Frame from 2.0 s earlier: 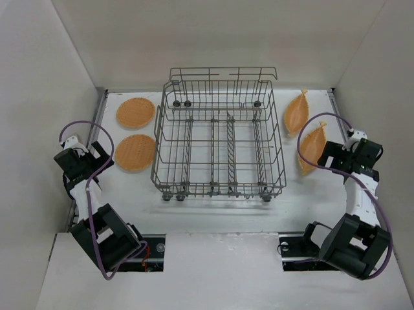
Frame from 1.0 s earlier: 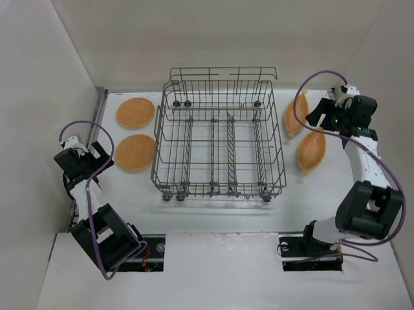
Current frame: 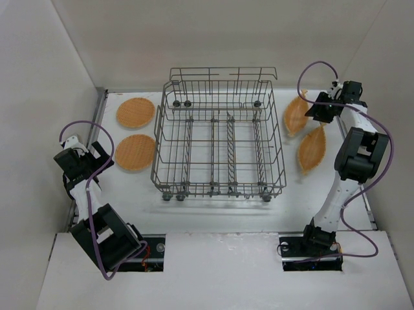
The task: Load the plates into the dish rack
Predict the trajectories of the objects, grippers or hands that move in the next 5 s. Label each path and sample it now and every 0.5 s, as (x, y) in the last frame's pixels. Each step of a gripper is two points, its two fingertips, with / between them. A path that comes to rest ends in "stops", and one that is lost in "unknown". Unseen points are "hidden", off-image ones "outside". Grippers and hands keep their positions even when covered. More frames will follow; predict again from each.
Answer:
fish-shaped wicker plate: (296, 114) (296, 114) (296, 114) (294, 114) (288, 113) (287, 113) (285, 114) (284, 114) (302, 108) (283, 94) (227, 100)
robot's right gripper: (306, 115)/(314, 119) (307, 118)/(313, 121) (304, 113)/(311, 116) (305, 115)/(307, 116) (302, 117)/(306, 118) (298, 112)/(305, 115) (291, 118)/(292, 118) (293, 117)/(294, 117) (313, 110)/(314, 111) (296, 88)/(298, 88) (230, 89)/(230, 88)

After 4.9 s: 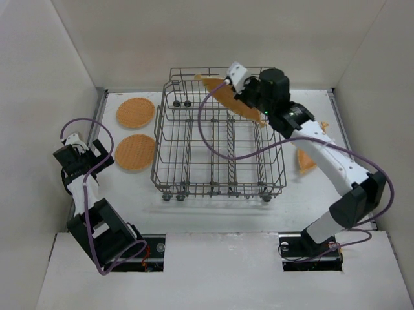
fish-shaped wicker plate: (231, 99) (206, 105) (201, 109) (199, 115) (199, 120) stops
robot's right gripper: (241, 86)/(242, 85) (208, 98)/(208, 96) (201, 101)/(201, 100) (197, 108)/(197, 106) (197, 113)/(197, 111) (196, 124)/(196, 116) (208, 99)/(212, 88) (292, 107)/(302, 103) (318, 155)/(326, 160) (319, 162)/(325, 168) (325, 153)/(330, 158)

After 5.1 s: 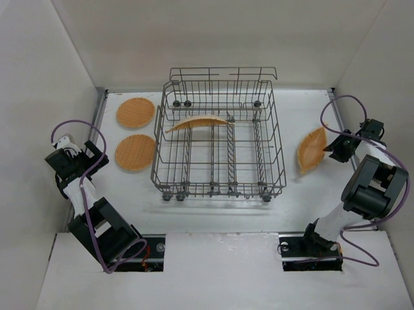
fish-shaped wicker plate: (312, 149) (312, 149) (312, 149) (312, 149) (311, 138) (318, 121) (282, 103) (229, 118) (206, 129) (201, 134) (200, 134)
robot's right gripper: (325, 150)/(330, 156) (323, 148)/(329, 154) (320, 153)/(325, 159) (322, 155)/(323, 156) (319, 146)/(320, 147) (331, 124)/(331, 125) (297, 92)/(298, 91) (231, 110)/(231, 109) (205, 116)/(205, 115) (199, 124)/(199, 124) (198, 126)/(198, 125)

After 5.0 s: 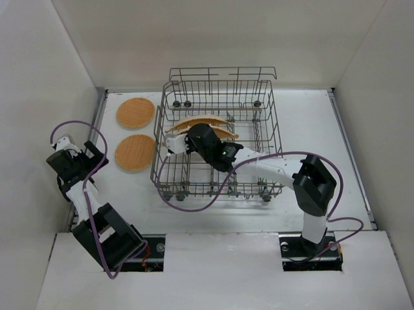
fish-shaped wicker plate: (201, 134) (199, 134) (207, 130) (208, 123) (203, 132) (201, 136) (199, 139) (197, 143) stops
robot's right gripper: (198, 126)/(198, 125) (197, 124)/(197, 123) (208, 122)/(208, 121) (206, 110)/(206, 110) (202, 124)/(202, 123) (204, 126)/(204, 125) (201, 129)/(201, 129) (197, 134)/(197, 134) (197, 148)/(196, 131) (220, 114)/(228, 96) (305, 120)/(327, 110)

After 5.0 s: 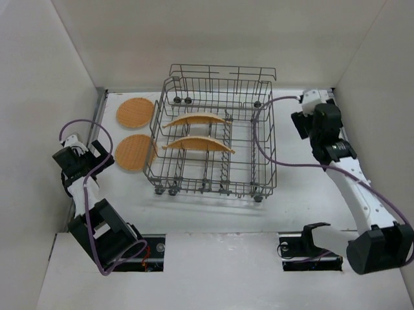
round wicker plate: (136, 152) (136, 152) (136, 152) (136, 152) (136, 152) (136, 152) (134, 151) (126, 151) (114, 139) (105, 116) (127, 94)
robot's left gripper: (91, 168)/(111, 156) (94, 161)/(115, 151) (116, 158)/(134, 150) (116, 174)/(124, 162) (119, 174)/(120, 165) (119, 167)/(120, 159) (124, 161)/(124, 158) (117, 163)/(117, 161) (102, 152)/(103, 150) (82, 127)/(83, 125) (112, 90)/(115, 90)
robot's right gripper: (307, 123)/(330, 115) (312, 151)/(334, 152) (312, 150)/(334, 152) (311, 152)/(333, 153) (314, 145)/(335, 147) (316, 144)/(337, 146) (318, 144)/(340, 146) (318, 145)/(340, 147) (314, 152)/(335, 154) (319, 149)/(340, 152) (318, 149)/(339, 152)

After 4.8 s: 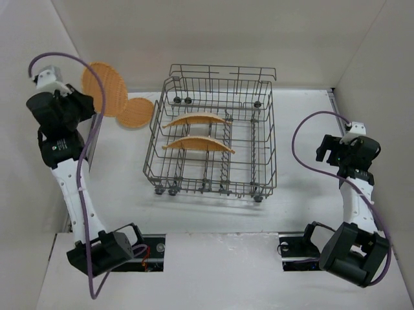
round wicker plate: (105, 90) (165, 100) (194, 91) (234, 103) (244, 114) (243, 124) (241, 125) (240, 130) (240, 131) (239, 131) (240, 128)
robot's left gripper: (89, 97)/(91, 96) (157, 94)/(159, 96) (186, 85)/(187, 87) (233, 95)/(233, 98) (236, 104)/(236, 106) (236, 114)/(236, 116) (234, 114)/(235, 116) (233, 119)/(233, 121) (233, 122)/(234, 124) (233, 121)/(233, 123) (234, 115)/(234, 117)

